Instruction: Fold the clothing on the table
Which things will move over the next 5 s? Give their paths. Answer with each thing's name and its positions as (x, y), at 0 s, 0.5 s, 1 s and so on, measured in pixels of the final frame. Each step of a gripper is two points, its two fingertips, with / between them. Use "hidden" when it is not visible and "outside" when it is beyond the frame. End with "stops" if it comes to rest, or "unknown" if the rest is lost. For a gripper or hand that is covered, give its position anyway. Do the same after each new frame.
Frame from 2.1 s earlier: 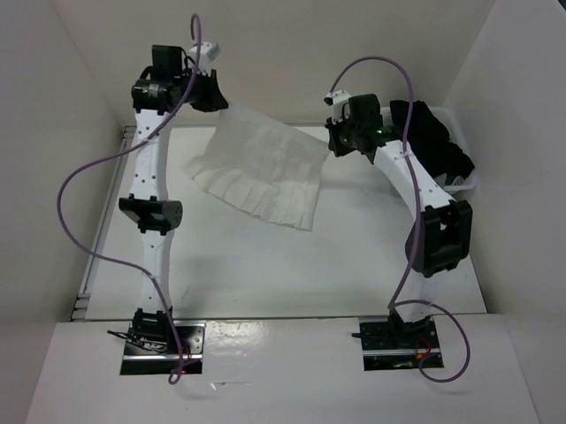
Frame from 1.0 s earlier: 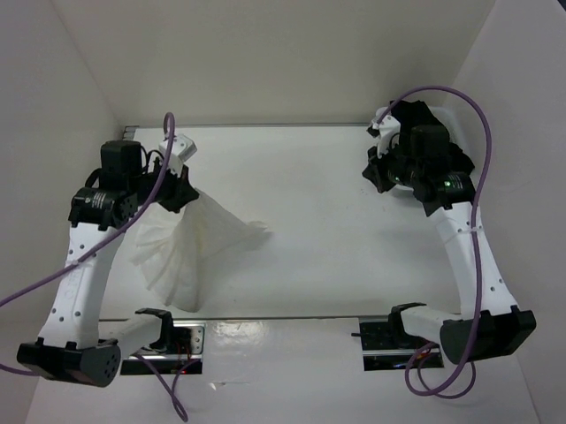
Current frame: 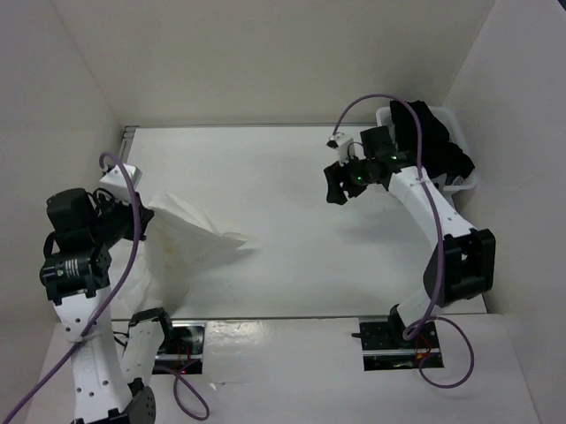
white pleated skirt: (166, 253) (164, 251) (162, 250) (162, 250) (163, 249) (177, 237) (190, 225) (210, 205) (238, 182) (225, 201) (191, 223)
robot's left gripper: (152, 210)/(152, 210) (156, 194)/(156, 194) (155, 194)/(155, 194) (153, 195)/(153, 195) (153, 198)/(153, 198) (154, 198)/(154, 198) (159, 186)/(159, 186) (154, 155)/(154, 155) (171, 153)/(171, 153) (165, 152)/(165, 152) (155, 164)/(155, 164)
robot's right gripper: (327, 200)/(341, 189) (279, 221)/(289, 207) (242, 228)/(244, 211) (237, 241)/(236, 223) (236, 240)/(236, 238) (248, 221)/(248, 221) (263, 185)/(263, 185) (275, 167)/(275, 167) (298, 134)/(298, 134) (393, 113)/(393, 113) (405, 134)/(405, 134)

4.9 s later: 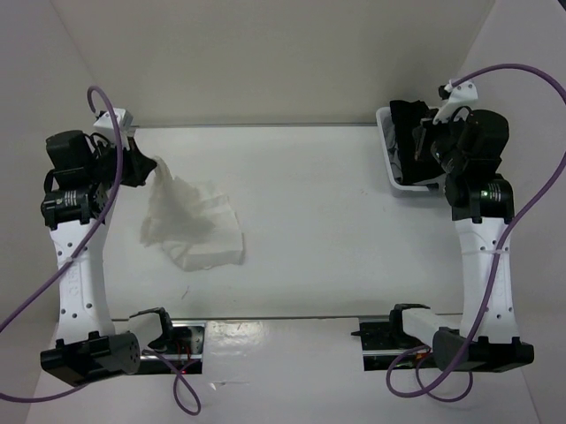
robot's left gripper: (155, 162)/(155, 162) (157, 183)/(157, 183) (154, 186)/(154, 186) (155, 188)/(155, 188) (154, 201)/(154, 201) (154, 206)/(154, 206) stops
robot's right gripper: (414, 129)/(414, 129) (411, 130)/(437, 130) (413, 129)/(445, 129) (305, 176)/(317, 160) (242, 230)/(249, 210) (215, 219)/(225, 203) (199, 238)/(206, 222) (188, 232)/(194, 218) (191, 246)/(195, 235) (197, 241)/(197, 241) (219, 219)/(219, 219)

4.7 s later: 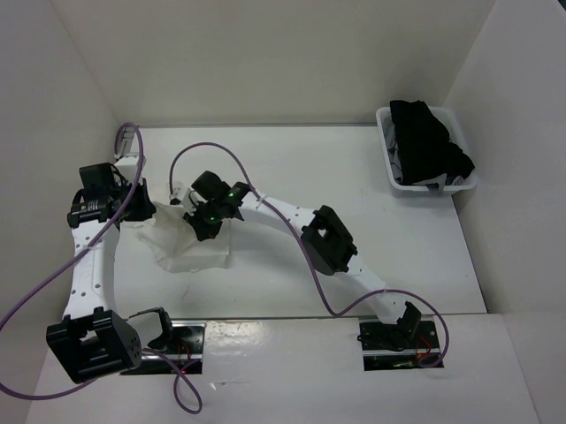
white pleated skirt: (187, 226) (194, 223) (202, 219) (205, 217) (205, 217) (205, 217) (205, 217) (214, 201) (224, 182) (251, 178) (264, 211)
robot's left gripper: (154, 209)/(154, 209) (157, 206)/(157, 206) (165, 206)/(167, 206) (159, 213)/(169, 214) (144, 214)/(172, 215) (150, 213)/(178, 218) (171, 214)/(193, 228) (198, 220)/(198, 220) (189, 155)/(189, 155) (254, 141)/(254, 141) (254, 154)/(254, 154)
robot's right gripper: (199, 240)/(199, 240) (232, 189)/(232, 189) (253, 194)/(265, 176) (262, 201)/(274, 183) (246, 231)/(255, 212) (245, 225)/(253, 206) (280, 186)/(294, 169) (294, 195)/(307, 179) (367, 165)/(387, 156) (376, 178)/(396, 170) (372, 185)/(390, 176)

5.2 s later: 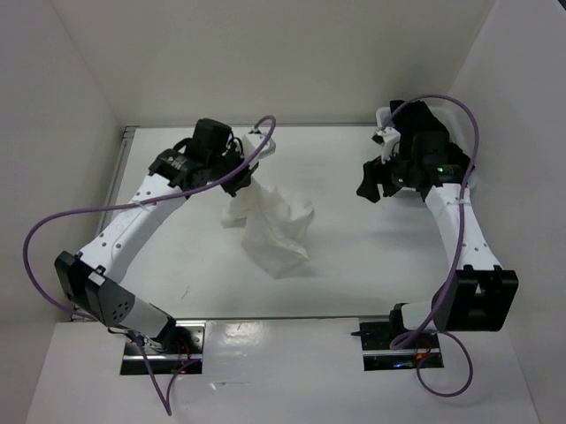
white pleated skirt: (270, 224) (262, 225) (252, 223) (247, 222) (247, 222) (247, 221) (249, 218) (246, 187) (264, 196) (236, 233) (194, 264)
robot's left gripper: (249, 182)/(249, 182) (207, 189)/(207, 189) (205, 200)/(205, 200) (200, 206)/(200, 206) (199, 208)/(199, 208) (199, 208)/(199, 208) (200, 207)/(200, 207) (194, 171)/(194, 171) (202, 171)/(202, 171) (178, 175)/(178, 175) (179, 188)/(179, 188)
robot's right gripper: (357, 192)/(373, 181) (309, 218)/(320, 204) (281, 233)/(289, 219) (277, 246)/(283, 234) (273, 249)/(279, 240) (272, 244)/(273, 242) (276, 225)/(276, 225) (302, 162)/(302, 162) (327, 145)/(327, 145) (370, 136)/(370, 136) (358, 156)/(358, 156)

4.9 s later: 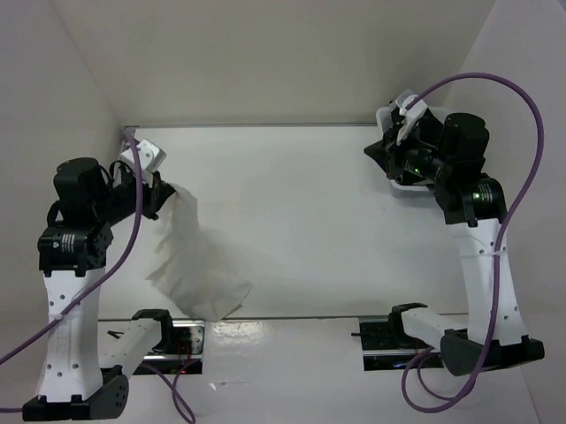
white pleated skirt: (193, 267) (197, 255) (258, 219) (281, 218) (263, 233) (245, 230) (241, 230) (241, 230) (241, 230) (238, 222) (236, 210)
robot's left gripper: (176, 186)/(176, 186) (192, 183)/(192, 183) (280, 163)/(280, 163) (248, 189)/(248, 189) (215, 200)/(215, 200) (197, 202)/(197, 202) (192, 205)/(192, 205) (193, 205)/(193, 205) (192, 205)/(192, 205) (192, 204)/(192, 204) (189, 195)/(189, 195)
robot's right gripper: (365, 148)/(365, 148) (346, 172)/(346, 172) (350, 177)/(350, 177) (347, 181)/(348, 181) (308, 201)/(318, 191) (252, 249)/(256, 231) (236, 265)/(241, 241) (226, 285)/(231, 255) (227, 284)/(231, 256) (230, 271)/(230, 271) (246, 192)/(246, 192)

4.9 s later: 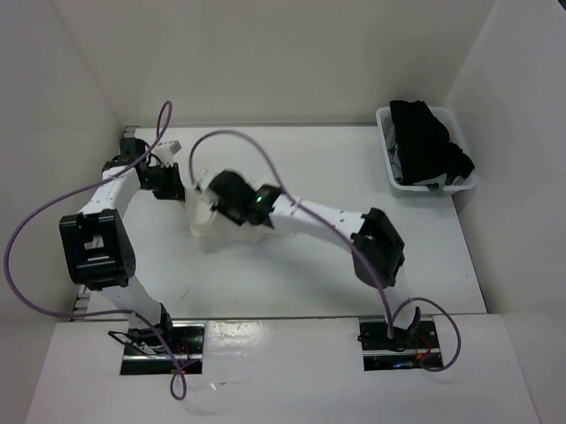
white pleated skirt: (234, 214) (243, 194) (253, 184) (260, 208) (262, 221) (255, 211) (259, 195) (260, 196) (261, 200) (261, 204) (259, 205)
robot's left gripper: (190, 198)/(190, 198) (193, 190)/(193, 190) (187, 166)/(187, 166) (185, 184)/(185, 184) (197, 184)/(197, 184) (209, 163)/(209, 163) (221, 151)/(221, 151) (217, 160)/(217, 160) (216, 181)/(216, 181) (215, 192)/(215, 192) (214, 194)/(214, 194)
robot's right gripper: (235, 211)/(235, 211) (273, 163)/(273, 163) (303, 132)/(303, 132) (317, 144)/(317, 144) (314, 163)/(314, 163) (296, 163)/(296, 163) (299, 145)/(299, 145) (302, 154)/(321, 141) (305, 162)/(327, 147) (284, 184)/(292, 178) (287, 192)/(293, 189)

